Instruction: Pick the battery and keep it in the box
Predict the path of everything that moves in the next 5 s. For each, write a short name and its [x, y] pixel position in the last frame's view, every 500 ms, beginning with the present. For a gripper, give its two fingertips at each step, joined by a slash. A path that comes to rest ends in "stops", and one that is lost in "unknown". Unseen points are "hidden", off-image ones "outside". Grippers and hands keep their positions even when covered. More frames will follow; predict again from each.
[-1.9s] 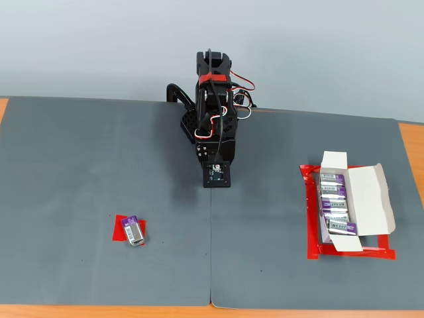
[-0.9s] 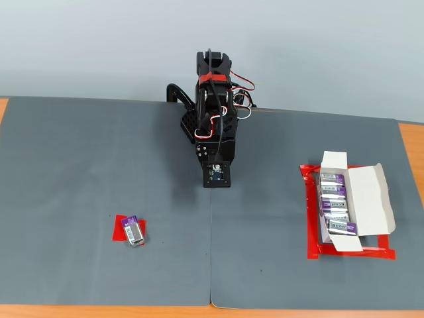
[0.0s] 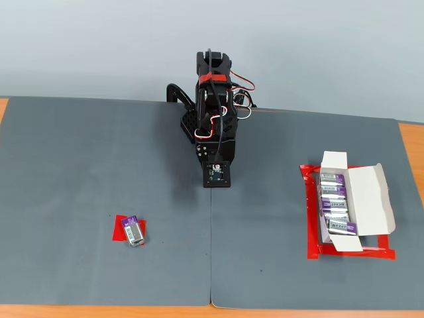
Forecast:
gripper: [213, 186]/[213, 186] [213, 186]/[213, 186] [213, 186]/[213, 186] [216, 190]/[216, 190] [177, 203]/[177, 203] [145, 212]/[145, 212] [138, 223]/[126, 224] [139, 226]/[111, 229] [145, 228]/[118, 233] [144, 230]/[118, 235] [142, 233]/[115, 237]

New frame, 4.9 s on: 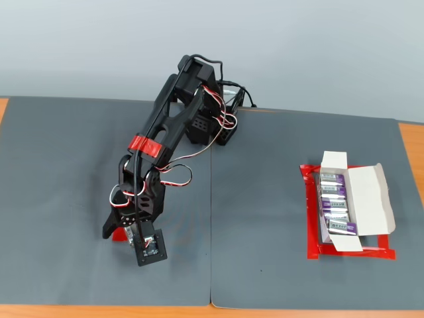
purple and silver 9V battery: [133, 231] [134, 231] [135, 231] [140, 230] [160, 228] [235, 227] [302, 207] [344, 191] [341, 193] [338, 196] [337, 201]
gripper: [142, 233]/[115, 237] [142, 232]/[115, 237] [141, 232]/[132, 233] [146, 225]/[136, 227] [161, 232]/[151, 232] [232, 231]/[223, 234] [307, 208]/[302, 213] [345, 190]/[344, 197] [343, 192]/[343, 199] [339, 194]/[338, 201] [338, 195]/[337, 207]

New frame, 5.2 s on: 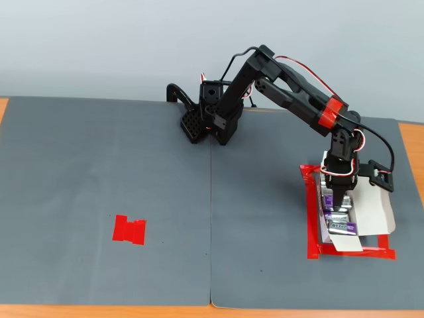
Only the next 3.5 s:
gripper: [338, 195]/[337, 207] [358, 180]/[358, 181] [322, 176]/[321, 176] [250, 179]/[250, 179] [215, 190]/[215, 190] [212, 198]/[212, 198] [213, 196]/[213, 196] [211, 186]/[211, 186]

